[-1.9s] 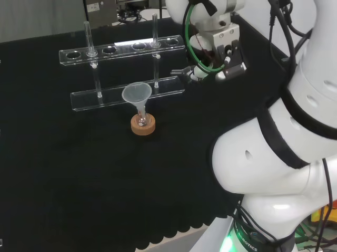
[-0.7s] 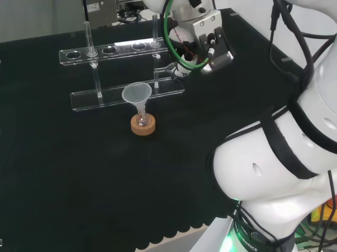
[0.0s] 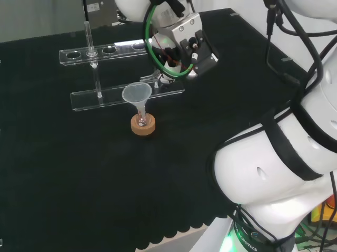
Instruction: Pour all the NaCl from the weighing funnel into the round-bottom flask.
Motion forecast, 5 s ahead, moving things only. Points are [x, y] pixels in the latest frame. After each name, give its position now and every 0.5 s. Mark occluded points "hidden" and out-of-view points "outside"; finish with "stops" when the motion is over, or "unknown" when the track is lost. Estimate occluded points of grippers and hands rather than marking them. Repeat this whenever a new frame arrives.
clear glass weighing funnel: [157, 76] [154, 81] stops
robot's hand: [165, 80] [163, 85] [162, 87] [163, 86] [162, 86] [163, 85] [164, 85] [162, 84] [162, 85] [164, 84] [165, 82]

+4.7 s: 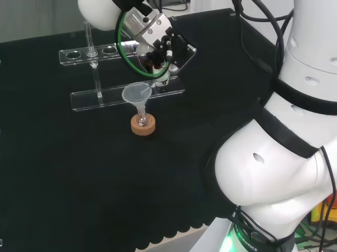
clear glass weighing funnel: [154, 82] [155, 82] [154, 81] [151, 81] [150, 81] [150, 82] [150, 82] stops
robot's hand: [164, 83] [166, 82] [165, 80] [161, 80] [161, 78] [161, 78] [161, 78] [160, 77] [158, 77] stops

